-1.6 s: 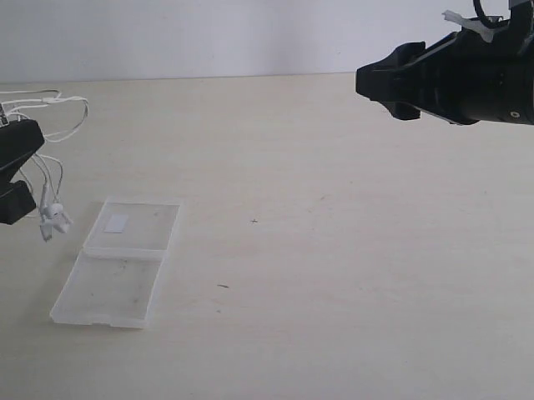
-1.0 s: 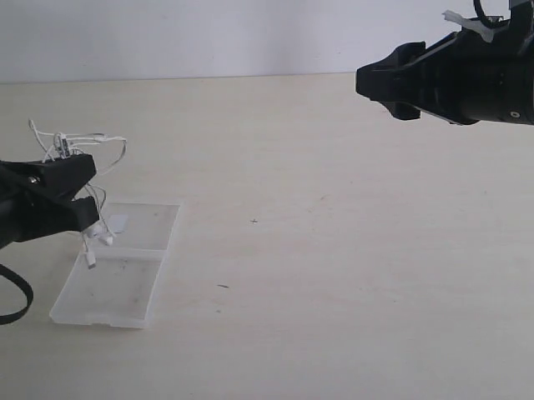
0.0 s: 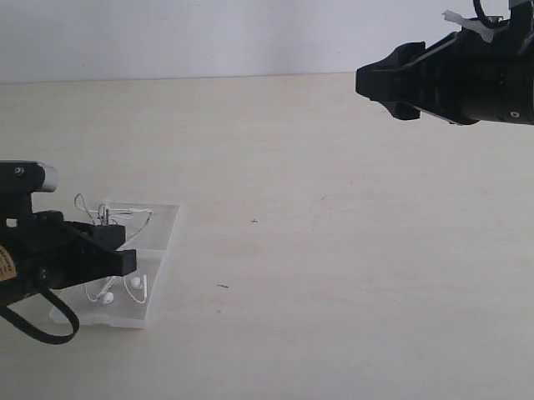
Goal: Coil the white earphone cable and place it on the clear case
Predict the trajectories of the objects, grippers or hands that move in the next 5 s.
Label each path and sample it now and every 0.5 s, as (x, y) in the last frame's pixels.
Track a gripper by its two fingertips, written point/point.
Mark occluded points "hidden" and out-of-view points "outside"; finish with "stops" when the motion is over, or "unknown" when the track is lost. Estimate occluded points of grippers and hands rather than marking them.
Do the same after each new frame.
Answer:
white earphone cable: (115, 251) (119, 251) (122, 252) (125, 254) (128, 260) stops
clear plastic case: (119, 262) (112, 262) (105, 261) stops
robot's left gripper: (118, 235)/(120, 236) (139, 246)/(140, 246) (121, 242)/(159, 247) (116, 227)/(151, 231) (88, 226)/(118, 228) (83, 229)/(118, 231) (54, 202)/(121, 204) (80, 203)/(142, 213) (91, 199)/(137, 206) (124, 199)/(165, 223) (66, 191)/(113, 196)
robot's right gripper: (353, 81)/(399, 76) (353, 81)/(400, 76) (353, 81)/(400, 76) (353, 81)/(400, 76) (353, 81)/(400, 76) (353, 81)/(400, 76) (353, 81)/(399, 76) (353, 81)/(399, 76) (352, 73)/(398, 75) (305, 128)/(344, 117) (201, 240)/(220, 204)

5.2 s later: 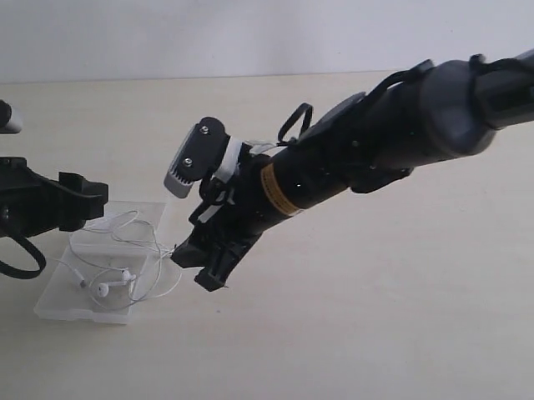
white earphone cable: (125, 261) (125, 261) (124, 261) (123, 260) (121, 258) (124, 252) (111, 256) stops
robot's left gripper: (60, 190)/(108, 194) (61, 189)/(108, 192) (61, 187)/(109, 190) (61, 187)/(108, 190) (58, 179)/(106, 181) (56, 174)/(104, 177) (56, 176)/(104, 178) (36, 164)/(85, 163) outside/(18, 157) stops
robot's right gripper: (175, 262)/(192, 224) (161, 262)/(176, 229) (168, 271)/(180, 243) (162, 257)/(171, 235) (167, 257)/(168, 253) (161, 223)/(162, 220) (102, 221)/(104, 218) (104, 244)/(119, 225) (92, 232)/(121, 199) (101, 257)/(129, 224) (91, 284)/(118, 248)

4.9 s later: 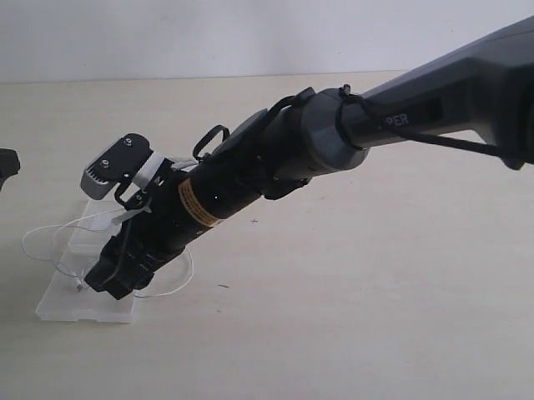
robot's left gripper: outside/(16, 156) outside/(19, 168) outside outside outside outside stops
robot's right gripper: (89, 284)/(116, 248) (131, 221)/(149, 204) (206, 242)/(207, 242) (235, 259)/(235, 259) (233, 262)/(233, 261) (304, 91)/(305, 91) outside outside outside outside outside

